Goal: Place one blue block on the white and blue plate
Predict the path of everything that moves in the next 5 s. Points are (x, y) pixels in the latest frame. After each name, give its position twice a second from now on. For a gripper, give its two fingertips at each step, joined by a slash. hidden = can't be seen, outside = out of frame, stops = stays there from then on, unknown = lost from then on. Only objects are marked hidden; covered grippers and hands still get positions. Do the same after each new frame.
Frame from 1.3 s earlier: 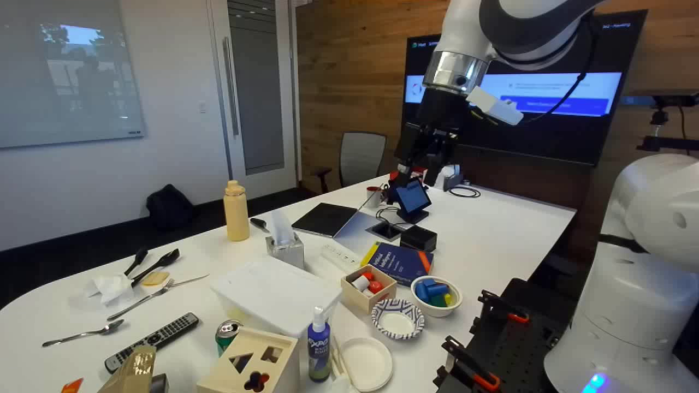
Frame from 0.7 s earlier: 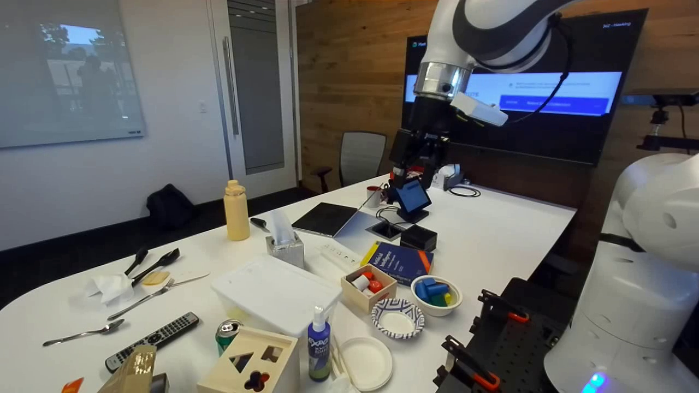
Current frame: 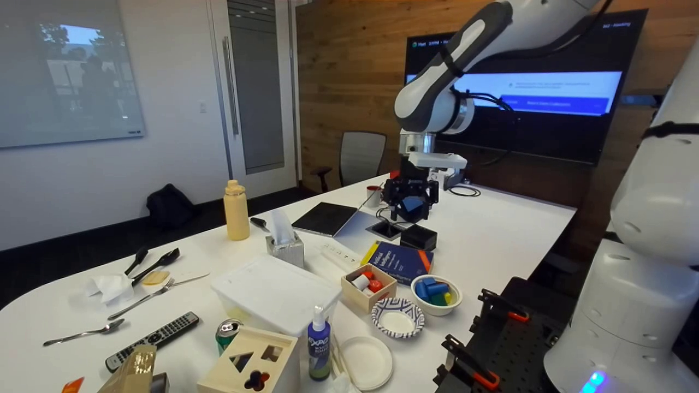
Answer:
blue block: (437, 290) (437, 290) (437, 290) (437, 290) (437, 290) (437, 290) (436, 290) (431, 283) (420, 282) (405, 293) (398, 304)
gripper: (422, 219)/(395, 220) (429, 247)/(403, 249) (449, 261)/(423, 264) (454, 273)/(429, 278) (453, 283)/(428, 288) (449, 283)/(424, 287) (447, 288)/(426, 292) (443, 286)/(425, 289) (427, 274)/(410, 278) (411, 295)/(396, 301) (411, 294)/(391, 303)

